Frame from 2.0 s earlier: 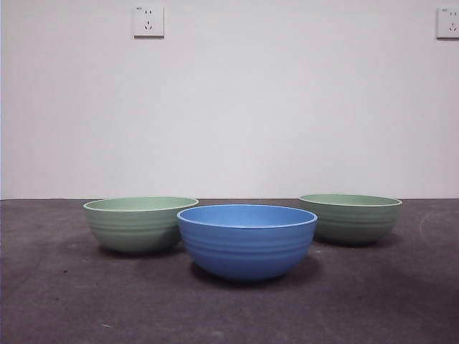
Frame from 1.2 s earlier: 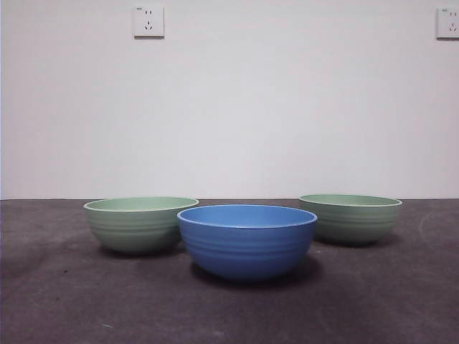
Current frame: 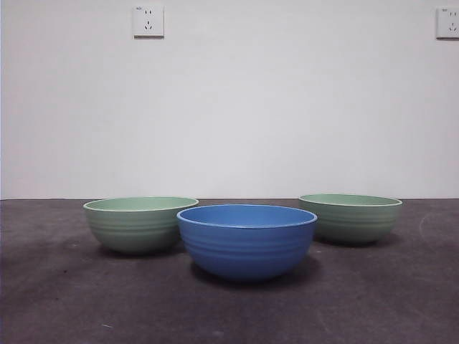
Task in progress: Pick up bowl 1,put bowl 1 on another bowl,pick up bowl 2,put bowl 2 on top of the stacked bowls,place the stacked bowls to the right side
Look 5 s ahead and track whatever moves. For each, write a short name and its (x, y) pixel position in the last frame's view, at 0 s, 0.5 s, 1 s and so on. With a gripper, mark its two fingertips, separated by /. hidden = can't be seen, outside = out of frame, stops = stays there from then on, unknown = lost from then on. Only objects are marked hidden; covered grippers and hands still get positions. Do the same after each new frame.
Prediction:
green ribbed bowl: (350, 219) (350, 219) (350, 219) (351, 210) (295, 142) (260, 196) (250, 217) (248, 224) stops
green ribbed bowl: (141, 225) (141, 225) (141, 225) (141, 225) (141, 225) (141, 225) (141, 225) (141, 225) (141, 225) (141, 218) (141, 154)
left black gripper: outside outside outside outside outside outside outside outside (69, 199)/(123, 192) (89, 213)/(105, 211) (96, 148)/(105, 149)
right black gripper: outside (382, 120)/(454, 152) (382, 186)/(415, 202) (388, 212)/(398, 216) (338, 145)/(345, 148) (306, 198)/(313, 200) (291, 185)/(310, 190) (282, 156)/(314, 164) outside outside outside

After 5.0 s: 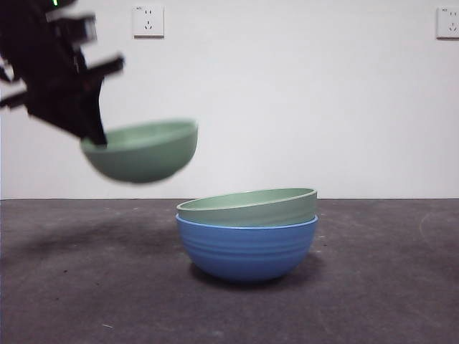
green ribbed bowl: (248, 224) (248, 224) (248, 224) (248, 224) (248, 224) (248, 224) (240, 221) (322, 178) (369, 198) (377, 205) (378, 206)
green ribbed bowl: (141, 151) (228, 144) (247, 195) (246, 206) (246, 206) (246, 206) (239, 204) (321, 164) (368, 185) (376, 192) (378, 194)
blue ribbed bowl: (247, 242) (247, 242) (247, 242) (247, 242) (247, 242) (247, 242) (240, 242) (323, 195) (370, 214) (376, 219) (377, 219)
left black gripper: (96, 145)/(105, 146) (176, 140)/(186, 141) (190, 190)/(207, 189) (181, 201)/(214, 195) outside outside outside outside outside outside outside
right black gripper: outside outside outside outside (266, 153)/(341, 181) (271, 207)/(325, 228) (277, 219)/(308, 232) (353, 177)/(377, 187) (398, 200)/(421, 210) (403, 211)/(427, 221) (397, 188)/(437, 202)

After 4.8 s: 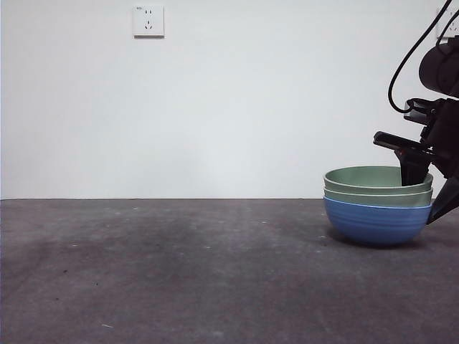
right black gripper: (403, 214)/(427, 224) (390, 157)/(448, 176) outside outside outside outside outside outside outside outside outside

